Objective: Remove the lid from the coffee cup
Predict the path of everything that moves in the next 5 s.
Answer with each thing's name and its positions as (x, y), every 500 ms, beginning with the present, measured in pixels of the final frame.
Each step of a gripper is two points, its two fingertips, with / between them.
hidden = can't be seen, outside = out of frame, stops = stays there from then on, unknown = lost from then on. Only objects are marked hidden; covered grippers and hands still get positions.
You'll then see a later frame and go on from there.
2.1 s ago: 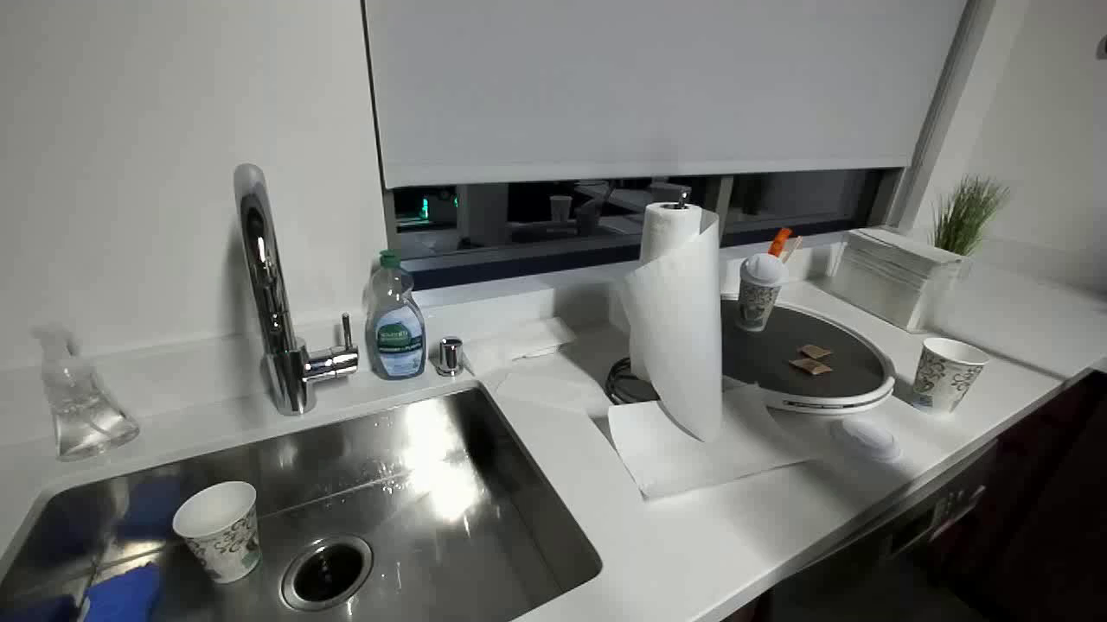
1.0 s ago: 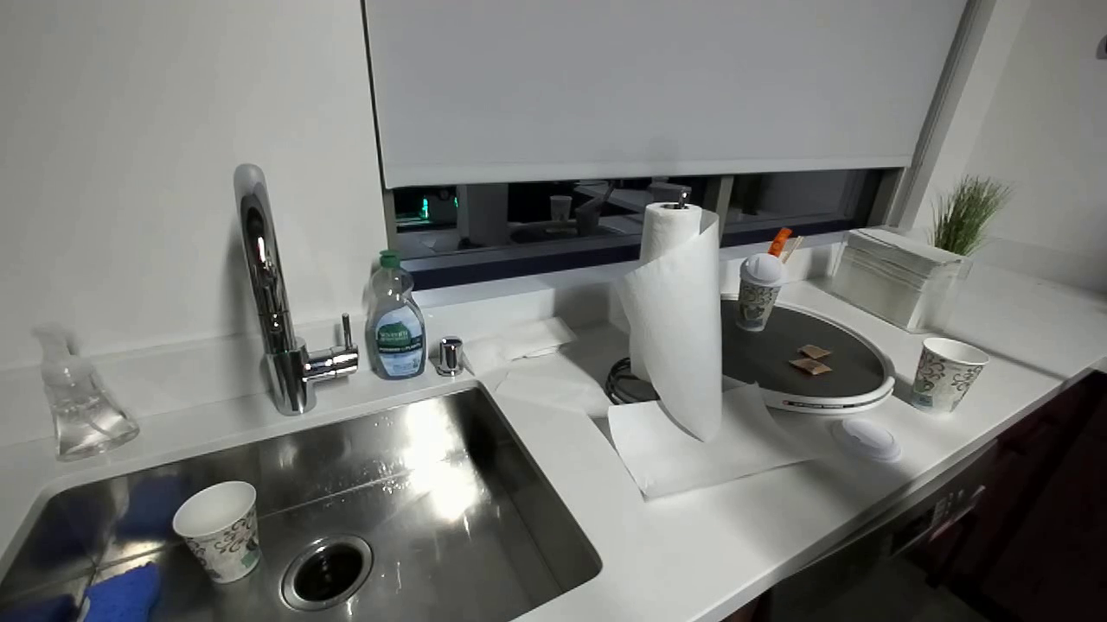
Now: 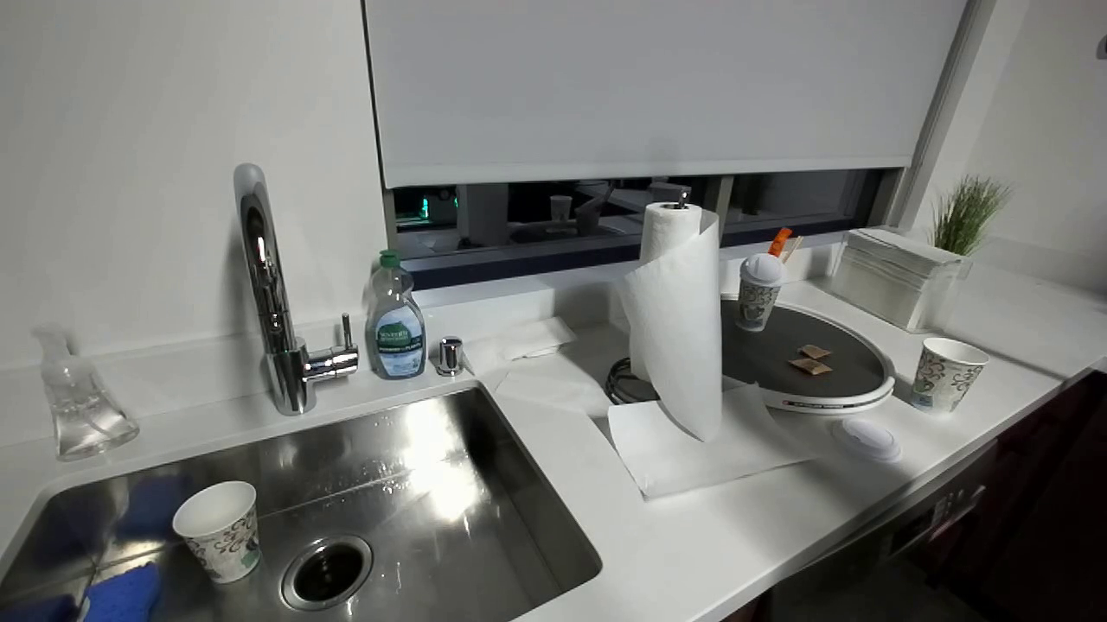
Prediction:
gripper: outside outside outside outside outside outside/(1056, 206) (1101, 194)/(1032, 201) (984, 188)/(911, 192) (934, 199)/(870, 208) (918, 197)/(856, 205) (824, 225)/(774, 223)

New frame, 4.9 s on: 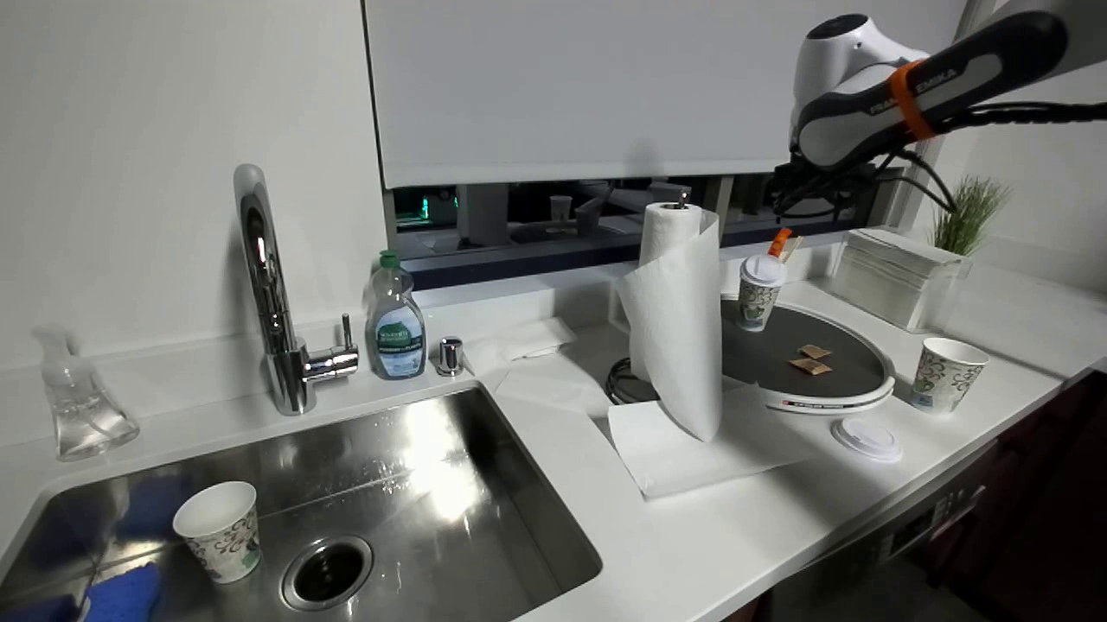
white coffee cup lid: (763, 270) (763, 270) (763, 270) (763, 270) (763, 270) (763, 270) (763, 270) (762, 268) (758, 265) (761, 245) (769, 269)
gripper: (833, 221)/(781, 220) (812, 228)/(764, 224) (778, 248)/(733, 242) (767, 261)/(724, 253) (765, 251)/(724, 241) (762, 255)/(721, 246) (759, 262)/(725, 256) (749, 265)/(732, 261) (745, 259)/(742, 258) (751, 236)/(748, 236) (752, 255)/(749, 255)

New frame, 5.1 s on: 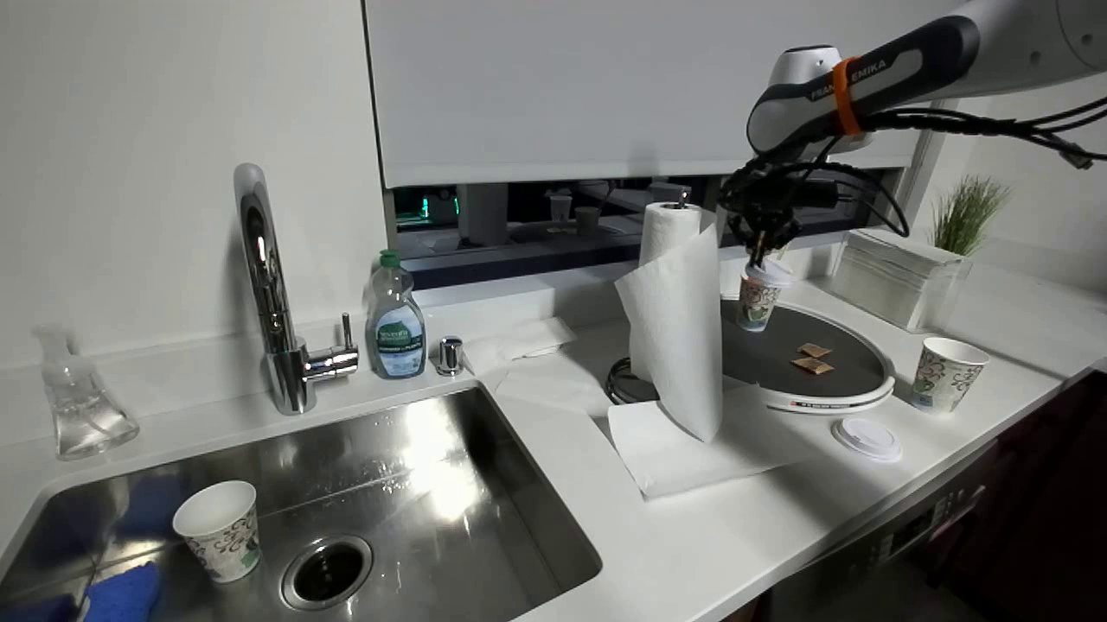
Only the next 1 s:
white coffee cup lid: (770, 273) (786, 341) (766, 359)
gripper: (758, 265)/(754, 265) (775, 335)/(771, 335) (765, 332)/(748, 326)

